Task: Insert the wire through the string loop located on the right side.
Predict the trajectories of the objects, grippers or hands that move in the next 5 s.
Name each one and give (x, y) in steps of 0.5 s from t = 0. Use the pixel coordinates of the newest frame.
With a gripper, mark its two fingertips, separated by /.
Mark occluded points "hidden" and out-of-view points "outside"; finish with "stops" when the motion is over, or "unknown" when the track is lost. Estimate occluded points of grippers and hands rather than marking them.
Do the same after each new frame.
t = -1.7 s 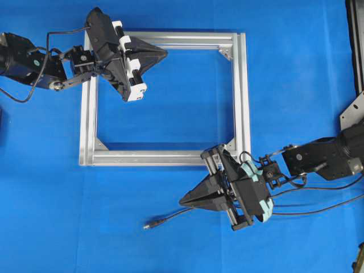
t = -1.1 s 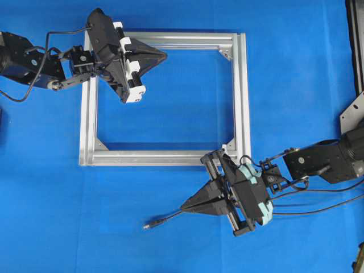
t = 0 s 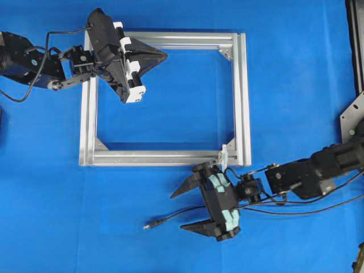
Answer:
black wire with plug: (253, 211) (253, 209) (253, 208) (253, 209) (254, 210) (255, 210) (255, 210) (256, 210) (279, 211) (310, 206) (322, 194)
robot's right gripper: (180, 231)/(171, 198) (177, 224)/(172, 203) (173, 214)/(173, 213) (175, 215)/(175, 214) (179, 215)/(178, 214) (178, 215)/(178, 214) (179, 215)/(178, 214) (179, 215)/(178, 214) (207, 208)/(206, 207) (261, 189)/(261, 188) (271, 179)/(270, 178)

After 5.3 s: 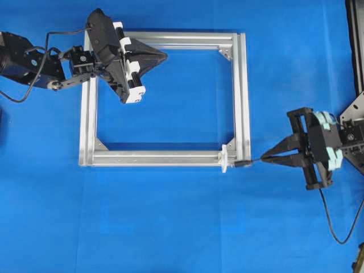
black wire with plug: (320, 189) (318, 182) (317, 179) (317, 179) (317, 179) (314, 179) (301, 179) (286, 180) stops
robot's left gripper: (165, 58)/(166, 60) (165, 58)/(166, 60) (165, 58)/(166, 61) (166, 58)/(166, 60) (165, 58)/(166, 60) (165, 58)/(166, 60) (165, 58)/(166, 61) (166, 58)/(166, 60) (168, 70)/(169, 72) (171, 132)/(171, 135) (166, 162)/(165, 165)
robot's right gripper: (265, 161)/(264, 160) (264, 151)/(264, 150) (263, 151)/(263, 150) (263, 151)/(263, 150) (263, 151)/(263, 150) (263, 150)/(263, 149) (242, 153)/(242, 152) (228, 156)/(228, 155) stops

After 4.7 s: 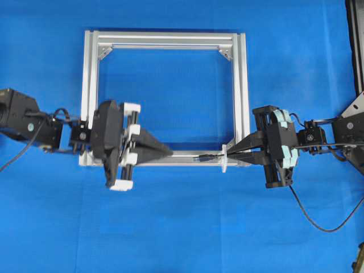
robot's left gripper: (169, 154)/(168, 157) (167, 162)/(167, 165) (203, 162)/(203, 164) (213, 160)/(213, 162) (213, 151)/(212, 172) (209, 146)/(207, 182) (209, 145)/(207, 181) (209, 145)/(207, 180) (208, 156)/(208, 162) stops
robot's right gripper: (228, 156)/(228, 155) (228, 156)/(228, 155) (228, 156)/(228, 155) (228, 156)/(228, 155) (228, 156)/(228, 155) (228, 156)/(228, 155) (228, 157)/(228, 156) (228, 156)/(228, 155) (228, 156)/(228, 155) (230, 162)/(229, 151) (233, 176)/(229, 138)

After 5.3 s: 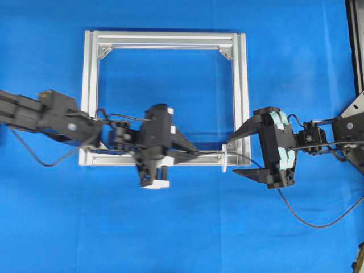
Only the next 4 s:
black wire with plug: (274, 181) (246, 172) (229, 171) stops
robot's left gripper: (196, 154)/(196, 159) (140, 145)/(139, 151) (102, 146)/(101, 151) (98, 145)/(97, 151) (98, 131)/(92, 167) (103, 131)/(97, 167) stops
robot's right gripper: (233, 176)/(229, 138) (234, 176)/(229, 139) (234, 177)/(229, 139) (234, 177)/(229, 139) (235, 176)/(230, 139) (239, 176)/(233, 137) (245, 172)/(239, 131) stops

